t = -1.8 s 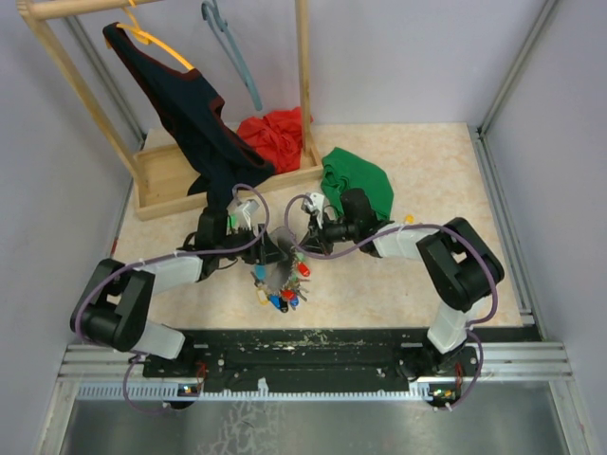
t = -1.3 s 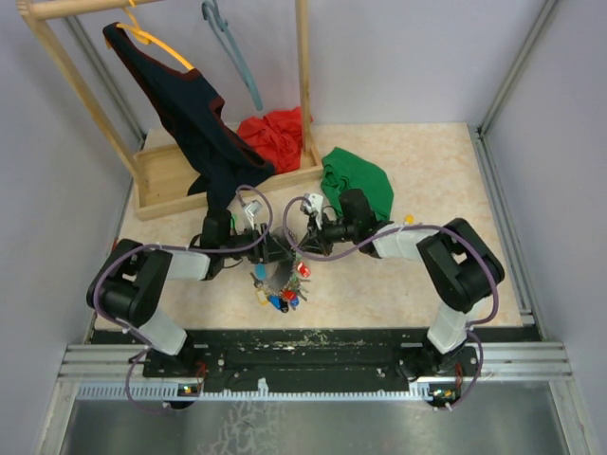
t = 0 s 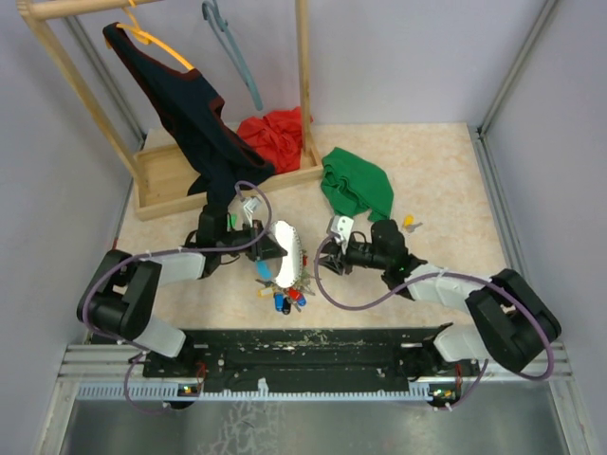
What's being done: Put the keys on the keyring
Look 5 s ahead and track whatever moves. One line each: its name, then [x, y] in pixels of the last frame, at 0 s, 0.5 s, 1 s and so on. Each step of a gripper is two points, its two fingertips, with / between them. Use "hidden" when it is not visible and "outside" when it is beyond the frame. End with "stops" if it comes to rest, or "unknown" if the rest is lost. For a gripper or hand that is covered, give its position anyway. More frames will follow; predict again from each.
large metal keyring with tagged keys: [285, 263] [285, 254] stops
robot's right gripper: [314, 259]/[317, 250] [305, 269]/[308, 261] [302, 262]/[306, 254] [300, 263]/[304, 256] [296, 263]/[300, 255] [298, 261]/[301, 254] [301, 265]/[304, 260] [298, 264]/[300, 259] [298, 262]/[301, 257] stops

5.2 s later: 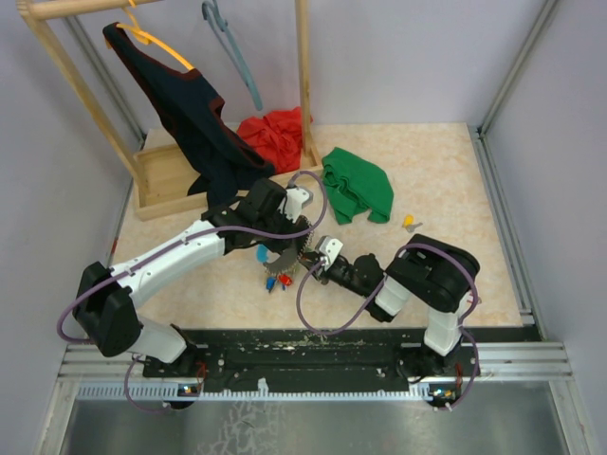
large metal keyring with tagged keys: [286, 250] [285, 252] [285, 253] [286, 254] [283, 251] [291, 254] [294, 264] [295, 270] stops
robot's left gripper: [292, 245]/[292, 245] [289, 244]/[289, 244] [272, 248]/[277, 249] [276, 250]/[283, 254] [282, 238]/[288, 246] [289, 243]/[295, 254] [289, 244]/[294, 257] [297, 249]/[298, 255] stops
robot's right gripper: [297, 258]/[300, 254] [301, 257]/[301, 256] [300, 263]/[300, 262] [300, 255]/[301, 254] [296, 247]/[296, 246] [297, 243]/[297, 242] [300, 253]/[300, 252] stops

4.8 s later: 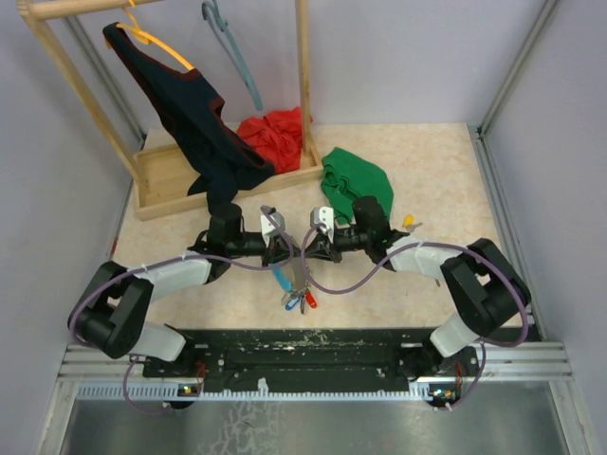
robot's left gripper: [300, 253]/[300, 253] [300, 250]/[301, 253] [301, 253]/[301, 253] [299, 255]/[299, 255] [301, 256]/[301, 256] [300, 253]/[301, 257] [286, 255]/[288, 263] [286, 249]/[289, 258] [285, 253]/[287, 260] [288, 257]/[288, 257] [295, 252]/[295, 252]
robot's right gripper: [302, 255]/[302, 254] [301, 255]/[301, 254] [302, 256]/[302, 252] [310, 259]/[310, 251] [302, 257]/[301, 250] [300, 256]/[300, 255] [295, 255]/[295, 254] [288, 249]/[288, 248] [288, 253]/[288, 252] [289, 255]/[289, 254] [305, 258]/[306, 250]

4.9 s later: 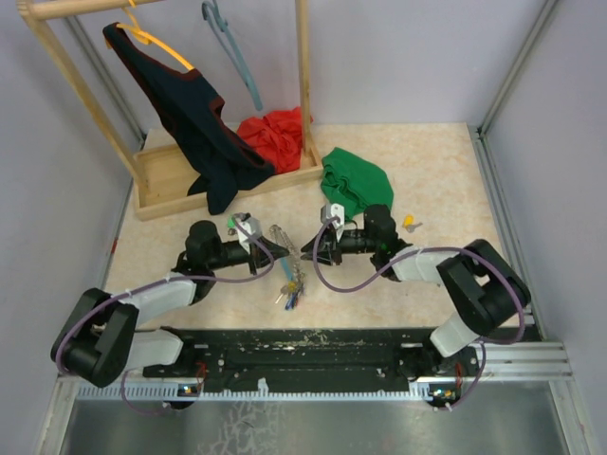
robot's left gripper: [289, 252]/[289, 252] [297, 258]/[297, 258] [298, 261]/[298, 261] [299, 262]/[299, 262] [296, 257]/[297, 262] [289, 256]/[291, 262] [293, 260]/[294, 265] [295, 259]/[296, 262] [296, 263]/[296, 263] [293, 257]/[293, 257] [290, 253]/[290, 253]
robot's right gripper: [300, 256]/[301, 250] [312, 260]/[313, 253] [304, 258]/[303, 252] [299, 262]/[299, 258] [298, 260]/[298, 260] [297, 260]/[297, 260] [295, 259]/[295, 258] [295, 259]/[295, 258] [295, 261]/[295, 260] [300, 261]/[301, 251] [321, 245]/[334, 230]

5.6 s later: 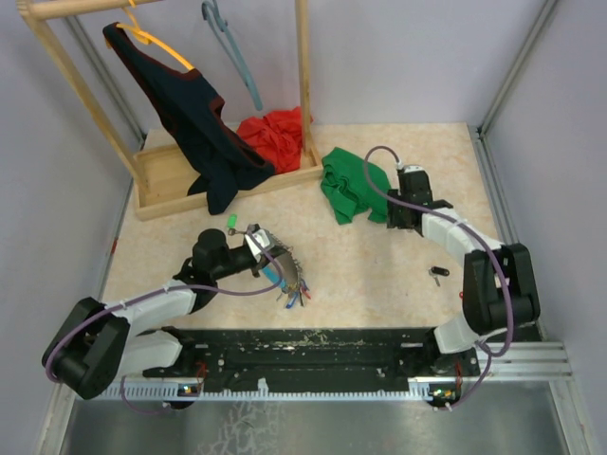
key with yellow tag: hidden [406, 226] hidden hidden [345, 264] [347, 264] [353, 264] [363, 271] [356, 273] [349, 269] [347, 270]
robot's right gripper: [392, 222]/[408, 221] [398, 222]/[409, 222] [377, 239]/[382, 239] [352, 253]/[360, 250] [350, 261]/[358, 258] [349, 264]/[353, 262] [359, 261]/[359, 261] [372, 271]/[373, 270] [352, 265]/[355, 264] [348, 262]/[357, 258] [347, 263]/[353, 261]

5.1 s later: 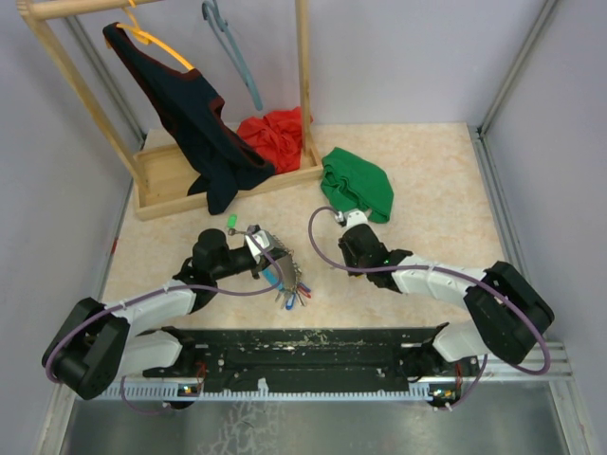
large metal keyring with tagged keys: [284, 269] [284, 269] [284, 269] [288, 267] [292, 265] [294, 272] [295, 278] stops
key with yellow tag: [347, 270] hidden hidden hidden [335, 256] [322, 261] [310, 268] [305, 269] stops
robot's left gripper: [286, 252]/[286, 252] [286, 252]/[286, 252] [286, 252]/[286, 252] [287, 253]/[287, 253] [286, 254]/[286, 254] [291, 260]/[291, 260] [293, 265]/[293, 265] stops
robot's right gripper: [348, 261]/[354, 259] [348, 262]/[352, 261] [348, 263]/[350, 262] [348, 261]/[348, 261] [331, 247]/[332, 246] [320, 259]/[320, 258] [306, 264]/[306, 263] stops

